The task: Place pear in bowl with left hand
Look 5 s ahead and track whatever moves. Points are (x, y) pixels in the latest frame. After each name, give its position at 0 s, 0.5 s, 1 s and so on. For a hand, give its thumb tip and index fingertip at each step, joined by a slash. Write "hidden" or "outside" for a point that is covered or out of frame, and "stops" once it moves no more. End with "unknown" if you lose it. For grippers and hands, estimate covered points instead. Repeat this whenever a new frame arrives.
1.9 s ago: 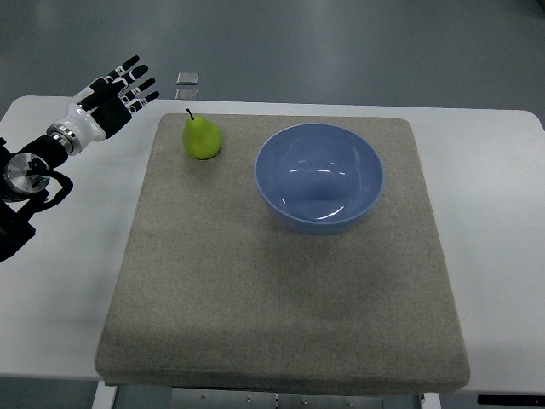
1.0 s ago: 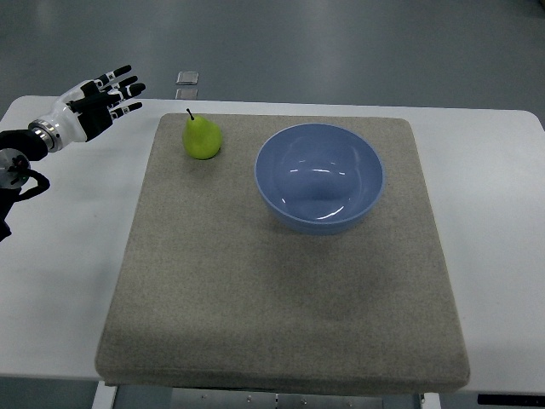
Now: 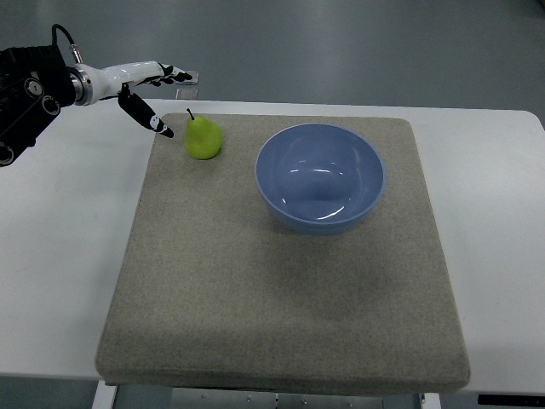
green pear: (202, 138) (202, 138) (203, 139) (204, 141) (204, 142) (203, 143) (202, 142) (205, 131) (223, 99) (293, 127) (323, 152)
black and white robot hand: (172, 135)/(191, 78) (189, 145)/(216, 92) (193, 161)/(220, 110) (198, 166)/(224, 116) (196, 168)/(222, 123) (195, 169)/(220, 128) (196, 168)/(219, 128) (199, 157)/(222, 118) (217, 130)/(245, 88) (277, 157)/(318, 120) (303, 180)/(350, 146)

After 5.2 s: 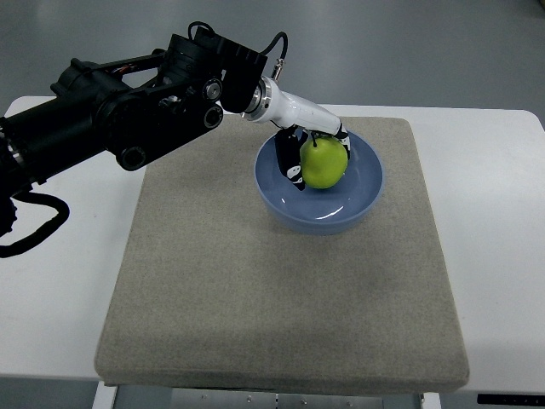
green pear: (323, 162) (318, 170) (317, 178) (315, 189) stops
black and white robot hand: (302, 188)/(349, 156) (298, 195)/(343, 163) (297, 195)/(346, 161) (298, 191)/(353, 153) (310, 147)/(361, 94) (297, 85)/(315, 15) (215, 33)/(205, 2) (175, 42)/(175, 16) (147, 60)/(161, 36) (135, 69)/(156, 45) (133, 73)/(156, 48)

